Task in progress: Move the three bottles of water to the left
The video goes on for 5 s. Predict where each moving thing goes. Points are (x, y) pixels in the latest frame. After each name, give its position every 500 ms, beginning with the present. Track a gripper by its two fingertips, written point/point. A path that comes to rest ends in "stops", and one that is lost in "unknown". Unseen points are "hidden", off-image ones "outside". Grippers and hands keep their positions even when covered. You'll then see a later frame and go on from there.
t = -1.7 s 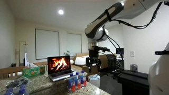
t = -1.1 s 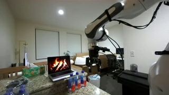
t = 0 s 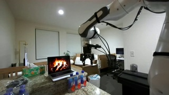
Fiji water bottle with blue cap: (83, 79) (83, 79) (83, 79) (83, 79) (83, 79) (83, 79) (83, 79) (83, 79) (84, 79) (84, 78) (82, 70)
gripper: (92, 65)/(84, 66) (92, 63)/(86, 64) (92, 63)/(86, 65) (92, 63)/(86, 64) (88, 67)/(82, 68) (87, 68)/(80, 69) (86, 71)/(79, 72) (86, 73)/(80, 74) (85, 73)/(82, 74) (86, 73)/(83, 74) (84, 65)/(82, 66)

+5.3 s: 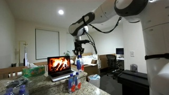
Fiji water bottle with blue cap: (80, 64) (67, 62) (62, 80) (59, 93) (55, 93) (51, 94) (48, 94) (46, 94) stops
gripper: (81, 58)/(78, 59) (68, 54)/(65, 55) (62, 70)/(59, 72) (60, 88)/(58, 91) (55, 86)/(54, 89) (48, 88)/(49, 91) (47, 92)/(48, 94) outside (45, 94)/outside (44, 90)/outside (48, 78)/(47, 83)

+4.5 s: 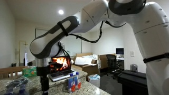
gripper: (44, 90)/outside (47, 79)/(46, 84) (68, 63)/(66, 64) (78, 65)/(74, 67) (78, 68)/(73, 70) (83, 66)/(76, 67) (84, 67)/(77, 68) (82, 69)/(75, 71) (82, 71)/(75, 73) (81, 74)/(76, 75) (80, 74)/(77, 75)

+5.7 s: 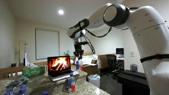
Fiji water bottle with blue cap: (79, 65) (73, 56) (63, 65) (54, 75) (51, 81) (49, 86) (47, 91) (44, 92) (40, 93) stops
gripper: (81, 59)/(79, 60) (77, 48)/(75, 49) (63, 55)/(62, 56) (56, 65)/(55, 66) (56, 67)/(55, 68) (51, 83)/(51, 84) (50, 85)/(49, 87) (47, 83)/(47, 84) (41, 86)/(40, 88) (41, 86)/(41, 88) (42, 84)/(42, 86)

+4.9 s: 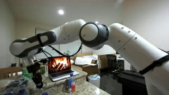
Fiji water bottle with blue cap: (39, 93) (41, 93) (44, 93) stops
gripper: (42, 86)/(41, 88) (44, 82)/(43, 83) (47, 86)/(46, 87) (46, 87)/(46, 89) (45, 88)/(45, 89) (45, 88)/(44, 90) (44, 85)/(42, 90) (41, 80)/(38, 85) (55, 70)/(51, 73) (65, 70)/(61, 72) (67, 68)/(61, 70)

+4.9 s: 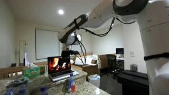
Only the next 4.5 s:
gripper: (66, 68)/(60, 70) (71, 68)/(64, 70) (74, 70)/(66, 70) (74, 73)/(66, 73) (75, 74)/(67, 75) (73, 75)/(69, 76) (73, 75)/(70, 75) (71, 75)/(70, 75) (72, 73)/(67, 74) (76, 72)/(67, 73)

